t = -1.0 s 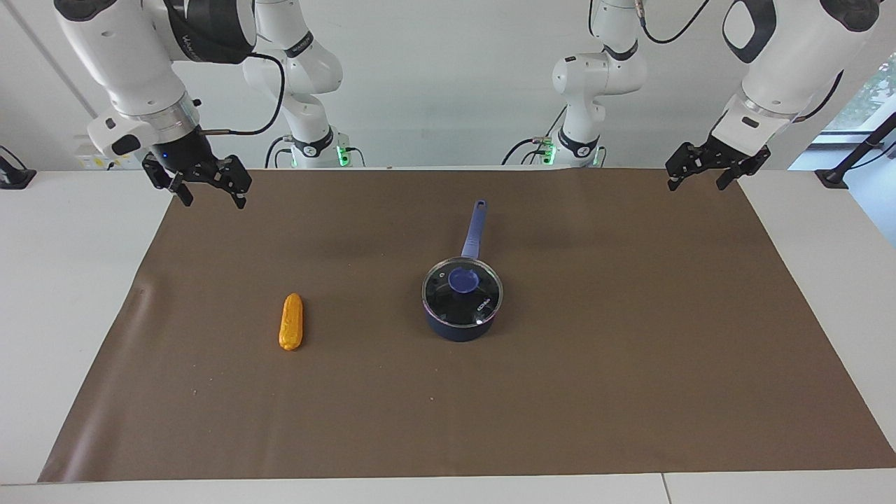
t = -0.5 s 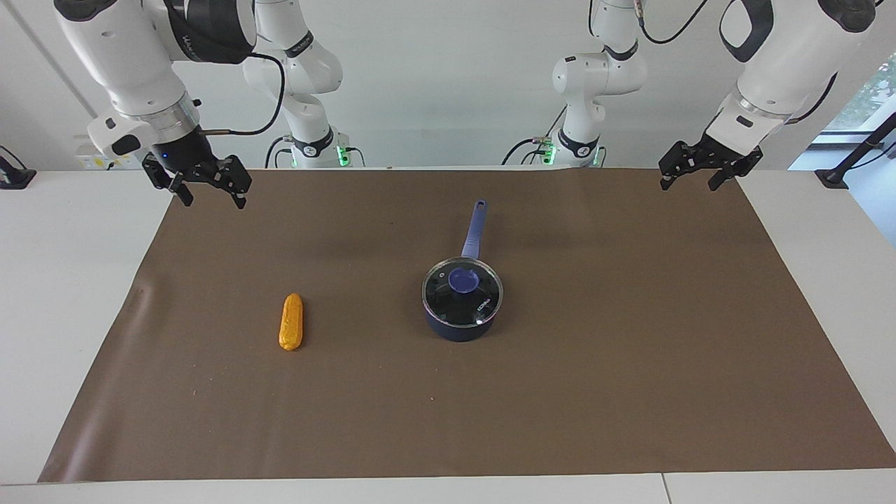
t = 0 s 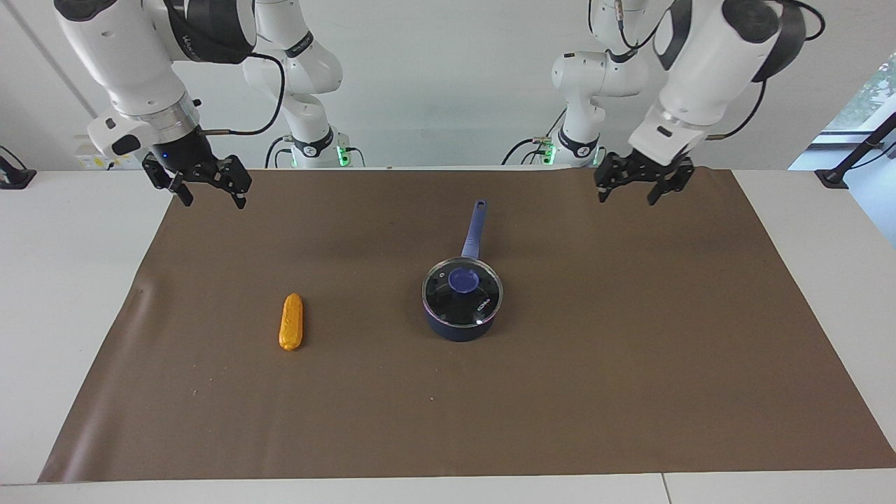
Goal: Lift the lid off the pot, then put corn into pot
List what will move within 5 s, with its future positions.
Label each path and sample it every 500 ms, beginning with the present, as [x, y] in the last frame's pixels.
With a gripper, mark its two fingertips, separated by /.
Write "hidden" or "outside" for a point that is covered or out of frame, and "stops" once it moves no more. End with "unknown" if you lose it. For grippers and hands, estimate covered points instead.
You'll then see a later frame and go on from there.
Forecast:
robot's left gripper: [601, 200]/[647, 202] [487, 255]/[532, 261] [455, 258]/[499, 266] [443, 272]/[485, 281] [446, 278]/[488, 287] [447, 280]/[487, 290] [446, 281]/[486, 292] [447, 282]/[483, 291] [448, 283]/[477, 291] [448, 283]/[476, 291] [445, 275]/[474, 283]
robot's right gripper: [191, 202]/[240, 205] [191, 202]/[240, 205] [191, 202]/[240, 205] [191, 202]/[240, 205] [195, 199]/[244, 202] [209, 241]/[257, 241] [254, 304]/[296, 302] [271, 312]/[311, 310] [275, 319]/[312, 317] [286, 323]/[304, 322] [280, 308]/[299, 307]

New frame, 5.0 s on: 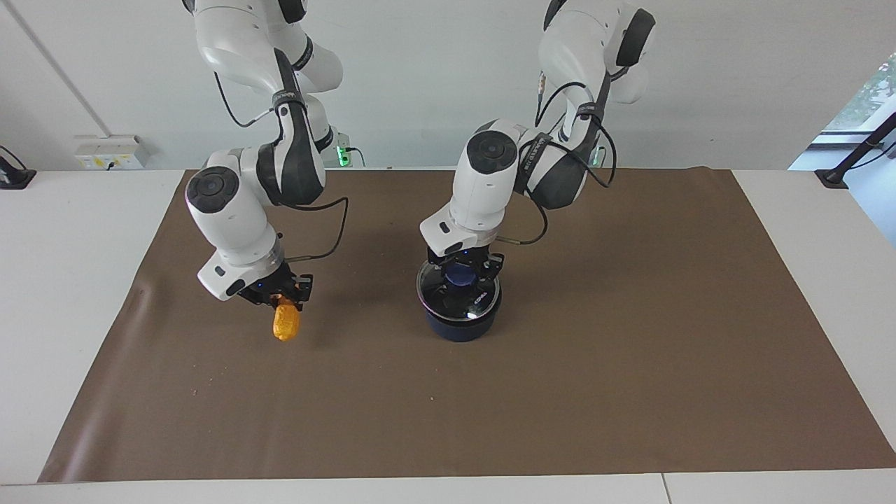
yellow corn cob: [286, 314] [350, 299] [439, 298] [469, 295] [460, 299] [465, 305] [449, 300] stops
glass lid with blue knob: [458, 287] [524, 270] [626, 282] [681, 287] [684, 281] [673, 280] stops
robot's left gripper: [445, 275]/[474, 283] [505, 259]/[537, 263] [624, 279]/[654, 279] [678, 284]/[705, 284] [678, 278]/[704, 277] [667, 278]/[692, 276] [666, 278]/[691, 276] [671, 277]/[707, 275] [685, 240]/[728, 237] [670, 184]/[713, 182] [668, 183]/[713, 182]
robot's right gripper: [280, 309]/[299, 307] [342, 294]/[361, 294] [436, 294]/[454, 295] [461, 292]/[478, 293] [452, 295]/[471, 297] [393, 290]/[438, 294] [244, 242]/[297, 242] [192, 196]/[244, 197] [194, 193]/[245, 194] [183, 202]/[235, 202] [173, 202]/[225, 202]

